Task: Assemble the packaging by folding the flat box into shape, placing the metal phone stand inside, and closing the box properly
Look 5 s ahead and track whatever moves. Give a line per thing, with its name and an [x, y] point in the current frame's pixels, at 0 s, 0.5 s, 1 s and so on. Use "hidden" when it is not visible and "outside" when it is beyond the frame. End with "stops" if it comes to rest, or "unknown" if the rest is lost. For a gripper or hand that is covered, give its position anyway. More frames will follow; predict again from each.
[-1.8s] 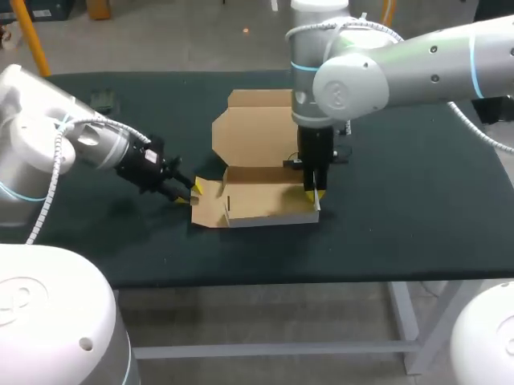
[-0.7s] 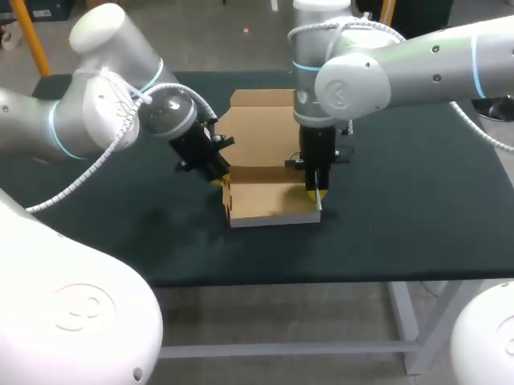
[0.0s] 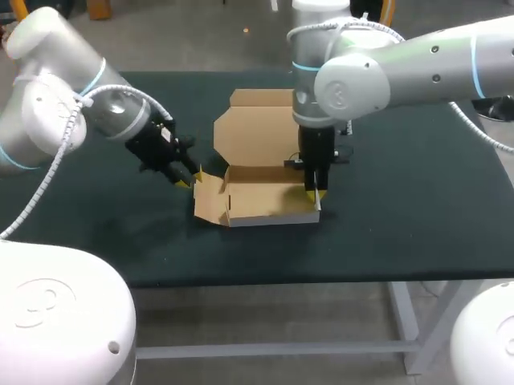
robot's left gripper: [191, 179] [176, 189] [178, 197] [192, 199] [200, 193] [210, 190] [217, 190] [218, 190] [219, 192] [227, 189] [229, 188]

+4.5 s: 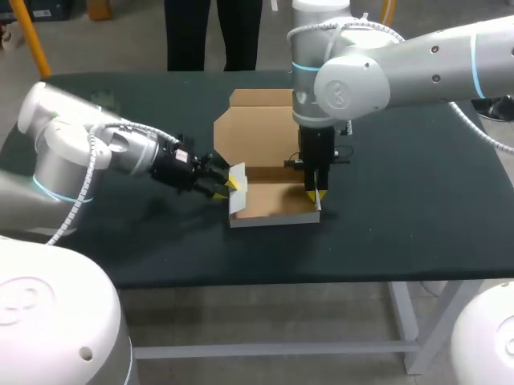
robot's left gripper: [227, 189] [229, 188] [231, 192] [232, 194] [232, 196] [228, 197] stops
robot's right gripper: [319, 196] [319, 196] [319, 196] [319, 196] [319, 196] [319, 196] [318, 196] [317, 194] [321, 192] [336, 191] [336, 189]

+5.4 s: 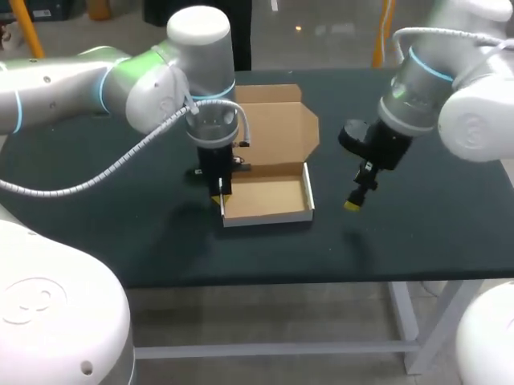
cardboard box: [265, 156] [257, 155] [250, 154] [247, 153] [255, 155] [257, 155] [252, 154] stops
robot's left gripper: [221, 197] [214, 196] [208, 195] [203, 193] [214, 191] [213, 195] [210, 197] [216, 194] [216, 188] [206, 193] [186, 200]
robot's right gripper: [356, 191] [377, 195] [381, 202] [386, 205] stops

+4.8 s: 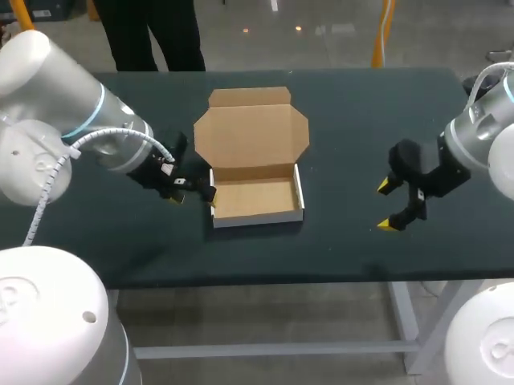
robot's left gripper: [194, 199] [172, 202] [155, 202] [137, 192] [125, 184] [123, 181] [123, 174] [122, 172] [122, 174] [130, 175] [130, 173]
robot's right gripper: [385, 206] [390, 203] [412, 192] [427, 188] [444, 184] [451, 177] stops

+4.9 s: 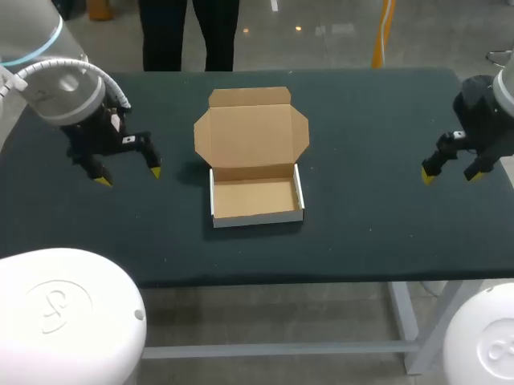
robot's left gripper: [130, 173] [130, 173] [126, 176] [122, 174] [116, 163] [110, 155] [108, 149] [109, 146] [107, 145] [102, 142] [97, 139]

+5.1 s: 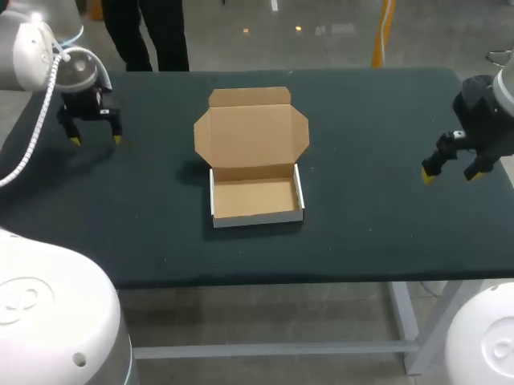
robot's left gripper: [97, 138] [99, 134] [101, 129] [100, 125] [100, 120] [100, 117] [100, 114] [98, 111] [98, 110] [99, 107] [99, 104]

